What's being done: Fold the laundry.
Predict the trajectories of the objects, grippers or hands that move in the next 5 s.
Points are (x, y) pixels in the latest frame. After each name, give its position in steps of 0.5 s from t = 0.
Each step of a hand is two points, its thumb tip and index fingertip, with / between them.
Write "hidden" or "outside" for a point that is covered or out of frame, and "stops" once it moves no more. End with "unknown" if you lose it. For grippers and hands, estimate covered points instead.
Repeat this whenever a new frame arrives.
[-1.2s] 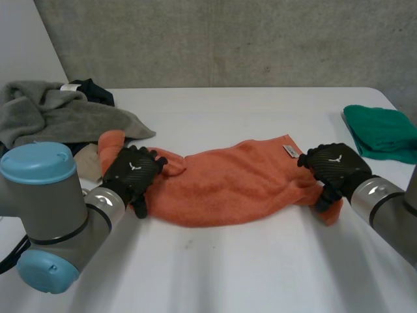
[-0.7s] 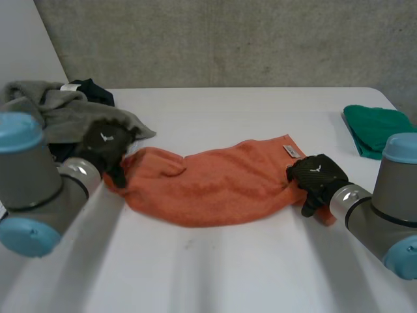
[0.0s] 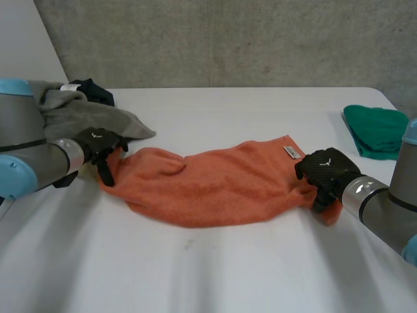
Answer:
orange towel: (220, 185) (214, 183) (207, 143) (212, 82) (229, 125) (235, 166) (231, 161) (227, 154) (219, 84) (226, 34) (228, 95)
left robot hand: (109, 183)/(126, 149) (99, 170)/(111, 156) (114, 60)/(121, 36) (102, 23)/(101, 5) (119, 153)/(124, 138) (117, 185)/(130, 135) (107, 178)/(118, 146) (103, 168)/(109, 154) outside (79, 43)/(85, 31) (96, 115)/(105, 94)
right robot hand: (317, 209)/(299, 177) (317, 205)/(298, 173) (275, 148)/(253, 98) (289, 93)/(284, 78) (308, 137)/(297, 117) (317, 194)/(301, 148) (345, 179)/(331, 147) (369, 153)/(358, 137) outside (390, 26)/(390, 10) (377, 105)/(373, 90)

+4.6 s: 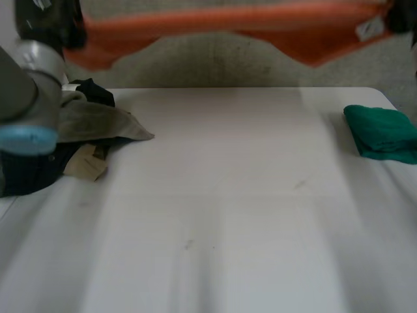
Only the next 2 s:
orange towel: (231, 29) (227, 111) (225, 160) (229, 164) (236, 170)
left robot hand: (79, 43)/(85, 31) (101, 133)/(110, 110) (110, 199)/(123, 170) (102, 219)/(116, 196) (96, 220)/(108, 205)
right robot hand: (390, 26)/(390, 10) (374, 125)/(369, 110) (364, 185)/(356, 171) (379, 196)/(370, 182) (402, 211)/(390, 198)

